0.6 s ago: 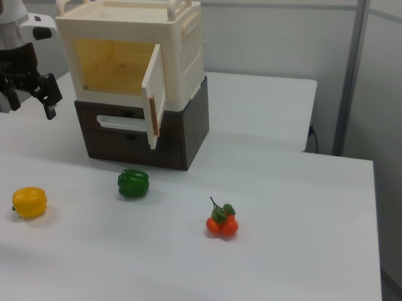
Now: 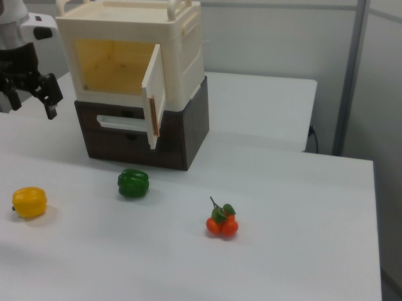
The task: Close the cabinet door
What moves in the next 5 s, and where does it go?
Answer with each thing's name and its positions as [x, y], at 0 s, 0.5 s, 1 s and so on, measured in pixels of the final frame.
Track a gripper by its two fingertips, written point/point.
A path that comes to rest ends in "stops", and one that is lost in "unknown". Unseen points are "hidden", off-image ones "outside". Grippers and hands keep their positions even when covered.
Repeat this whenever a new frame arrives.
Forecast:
cream cabinet door with copper handle: [155, 93] [155, 93] [155, 93] [155, 93] [155, 93] [149, 93] [139, 92] [129, 90] [119, 86] [116, 78] [119, 70]
gripper: [53, 118]/[21, 110] [55, 118]/[24, 111] [43, 119]/[39, 118] [51, 122]/[50, 122] [106, 141]/[105, 141] [174, 120]/[174, 120] [178, 112]/[178, 111] [156, 105]/[156, 105] [125, 99]/[125, 99] [115, 89]/[115, 89] [117, 80]/[116, 80]

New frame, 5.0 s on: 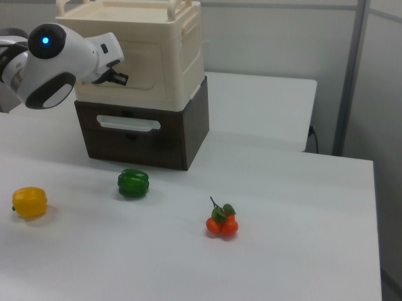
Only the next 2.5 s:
gripper: [117, 80]/[117, 79] [120, 75]/[120, 74] [119, 73]/[119, 73] [96, 99]/[93, 98] [78, 130]/[52, 121] [33, 113]/[1, 104]

